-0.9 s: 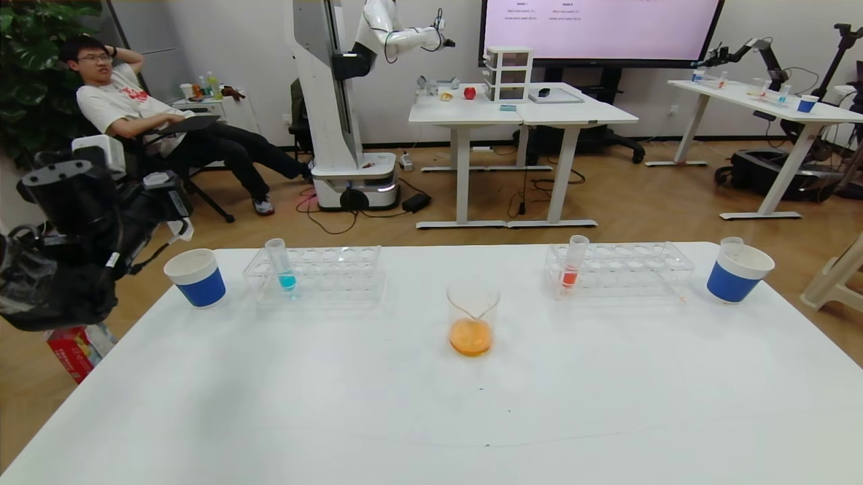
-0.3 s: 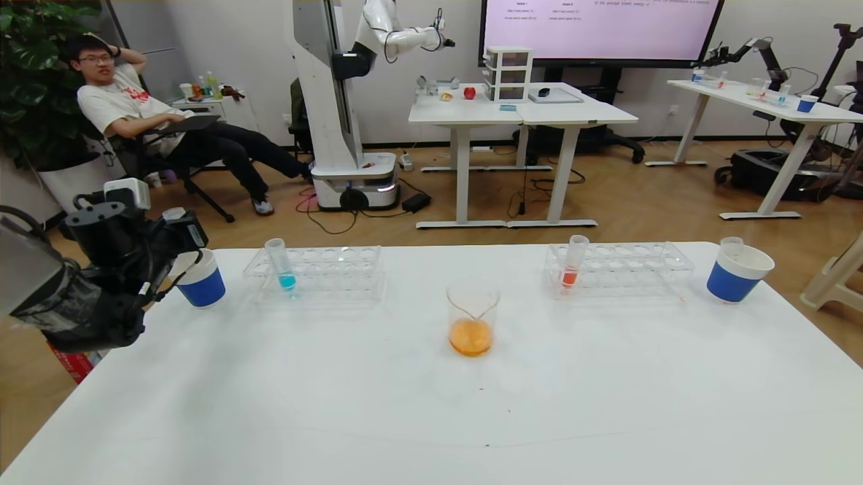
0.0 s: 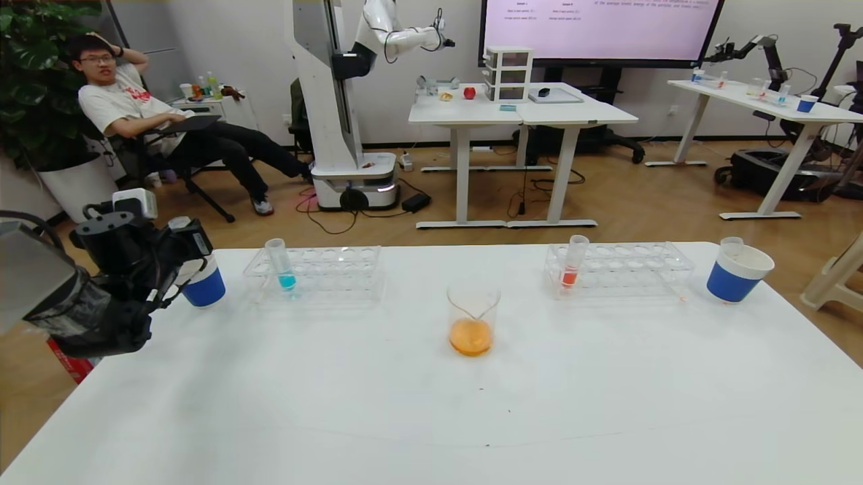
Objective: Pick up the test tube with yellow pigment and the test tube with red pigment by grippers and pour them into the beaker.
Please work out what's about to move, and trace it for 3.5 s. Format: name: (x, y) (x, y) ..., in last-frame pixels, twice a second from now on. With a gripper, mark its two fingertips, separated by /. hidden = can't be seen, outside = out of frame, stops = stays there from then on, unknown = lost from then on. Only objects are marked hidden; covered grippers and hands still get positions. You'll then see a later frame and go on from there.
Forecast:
robot's left gripper: (180, 225)/(197, 222) (156, 221)/(215, 210) (221, 179)/(280, 172) (254, 152)/(324, 151) (140, 134)/(228, 132) outside/(95, 123) outside outside

